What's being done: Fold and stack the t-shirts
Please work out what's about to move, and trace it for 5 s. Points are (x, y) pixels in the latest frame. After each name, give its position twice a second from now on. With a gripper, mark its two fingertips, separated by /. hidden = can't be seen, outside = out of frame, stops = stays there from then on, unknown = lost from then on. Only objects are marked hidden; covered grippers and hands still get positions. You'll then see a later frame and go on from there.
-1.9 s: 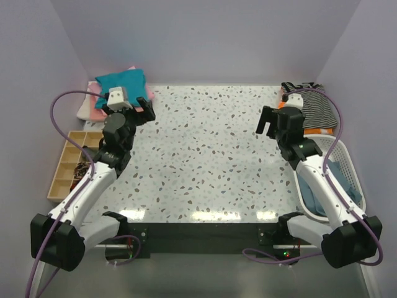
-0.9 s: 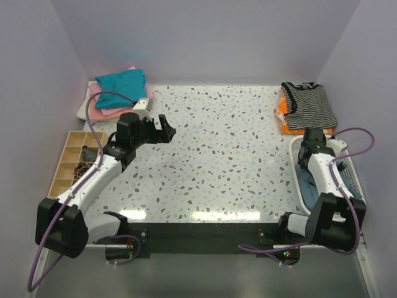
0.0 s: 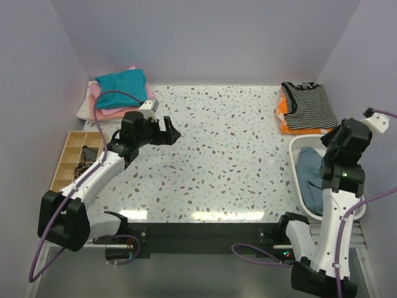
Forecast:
grey-blue t-shirt: (326, 183) (326, 183) (326, 183) (323, 178) (317, 140) (289, 112) (273, 146) (258, 128) (227, 152) (162, 154) (203, 155)
robot's left gripper: (163, 133)/(181, 134) (168, 132)/(185, 133) (168, 134)/(185, 136) (168, 134)/(185, 136) (173, 132)/(189, 134) (166, 126)/(184, 127) (151, 127)/(171, 124) (148, 131)/(168, 128) (142, 132)/(163, 128) (130, 130)/(152, 124) (134, 133)/(155, 128)
robot's right gripper: (334, 130)/(335, 131) (320, 169)/(335, 187) (330, 184)/(338, 204) (328, 175)/(329, 175) (331, 120)/(331, 120) (332, 60)/(332, 59) (305, 94)/(305, 94) (251, 105)/(251, 105) (197, 128)/(197, 128) (168, 114)/(168, 114) (245, 140)/(264, 139)

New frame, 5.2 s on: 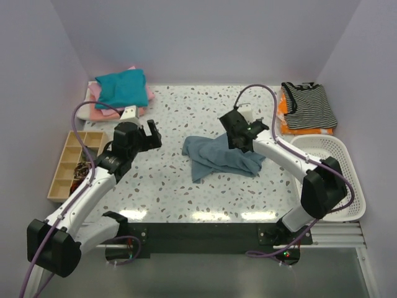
grey-blue t-shirt: (223, 155) (223, 155) (224, 155) (223, 154) (216, 152) (207, 150) (198, 148) (203, 162) (208, 163) stops
robot's left gripper: (140, 139)/(160, 135) (162, 148)/(179, 145) (181, 148)/(193, 146) (191, 144)/(191, 144) (186, 135)/(186, 135) (173, 129)/(173, 129) (133, 113)/(133, 113) (140, 136)/(140, 136) (142, 139)/(142, 139) (150, 139)/(150, 139) (156, 136)/(164, 135)
robot's right gripper: (238, 142)/(257, 141) (207, 155)/(224, 150) (210, 149)/(225, 144) (218, 142)/(224, 140) (207, 150)/(220, 145) (228, 129)/(228, 129) (268, 129)/(268, 129) (269, 148)/(269, 148) (276, 149)/(276, 149) (264, 122)/(264, 122) (241, 110)/(250, 109)

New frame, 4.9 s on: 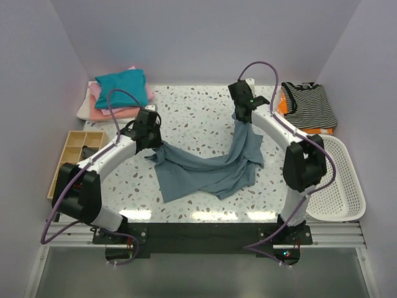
grey-blue t-shirt: (210, 165) (209, 164) (208, 163) (208, 162) (210, 161) (213, 160) (211, 156) (211, 161) (214, 184) (206, 186) (201, 164)
robot's left gripper: (160, 143)/(161, 142) (150, 144)/(170, 141) (163, 188)/(178, 187) (163, 195)/(174, 192) (172, 182)/(172, 182) (167, 166)/(167, 166) (155, 137)/(155, 137) (110, 120)/(110, 120) (79, 129)/(79, 129) (147, 128)/(147, 128) (139, 118)/(139, 118)
robot's right gripper: (246, 116)/(248, 116) (245, 123)/(267, 124) (249, 150)/(271, 152) (250, 151)/(272, 153) (255, 151)/(273, 156) (256, 152)/(256, 152) (266, 122)/(266, 122) (318, 108)/(318, 108) (322, 132)/(322, 132) (259, 108)/(259, 108) (243, 86)/(244, 87)

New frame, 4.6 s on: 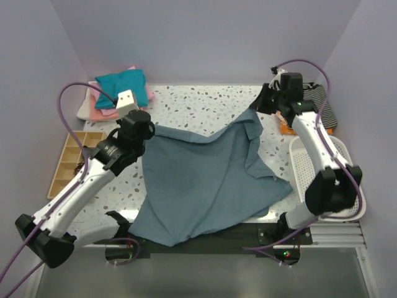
grey-blue t-shirt: (208, 180) (199, 158) (198, 158) (198, 158) (192, 166) (191, 168) (191, 168) (191, 167) (193, 165) stops
robot's left gripper: (143, 123)/(143, 123) (138, 122)/(148, 119) (140, 115)/(160, 108) (166, 158)/(183, 155) (151, 171)/(169, 165) (147, 167)/(166, 161) (151, 165)/(169, 159) (152, 166)/(170, 160) (151, 166)/(169, 161) (144, 161)/(164, 155) (144, 146)/(162, 139)
robot's right gripper: (251, 105)/(251, 105) (238, 80)/(250, 82) (242, 103)/(259, 107) (224, 144)/(239, 146) (219, 168)/(234, 168) (227, 149)/(245, 147) (229, 147)/(241, 147) (239, 141)/(239, 141) (259, 114)/(259, 114) (252, 115)/(269, 116) (238, 103)/(251, 108)

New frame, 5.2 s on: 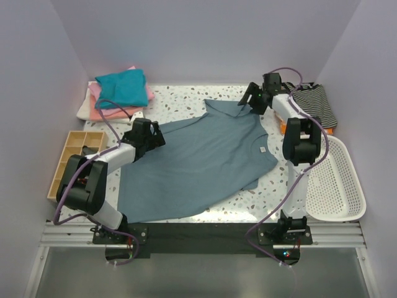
robot's left gripper: (144, 147)/(162, 140) (142, 145)/(160, 138) (142, 145)/(160, 138) (150, 142)/(152, 141) (136, 145)/(150, 138) (125, 146)/(137, 138) (127, 142)/(138, 134) (128, 140)/(139, 131) (132, 138)/(138, 133) (135, 134)/(135, 134) (125, 123)/(125, 123)
robot's right gripper: (239, 103)/(250, 110) (233, 103)/(241, 109) (235, 106)/(235, 106) (235, 107)/(235, 107) (237, 101)/(237, 101) (237, 103)/(237, 103) (238, 105)/(238, 105) (238, 104)/(238, 104) (238, 106)/(238, 106) (240, 107)/(240, 107) (264, 99)/(264, 99)

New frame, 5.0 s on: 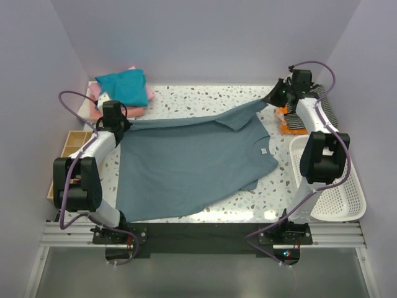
robot's left gripper: (125, 123)/(125, 123) (126, 130)/(126, 130) (128, 133)/(128, 133) (125, 150)/(132, 144) (123, 142)/(135, 133) (142, 142)/(152, 135) (142, 130)/(152, 124) (148, 128)/(159, 123) (153, 135)/(166, 132) (148, 166)/(161, 162) (147, 170)/(160, 165)
robot's right gripper: (264, 99)/(264, 99) (266, 112)/(266, 112) (267, 125)/(267, 125) (269, 144)/(270, 145) (266, 123)/(272, 127) (243, 125)/(248, 128) (249, 120)/(254, 123) (248, 111)/(254, 115) (245, 147)/(253, 150) (247, 178)/(253, 182) (246, 179)/(252, 182)

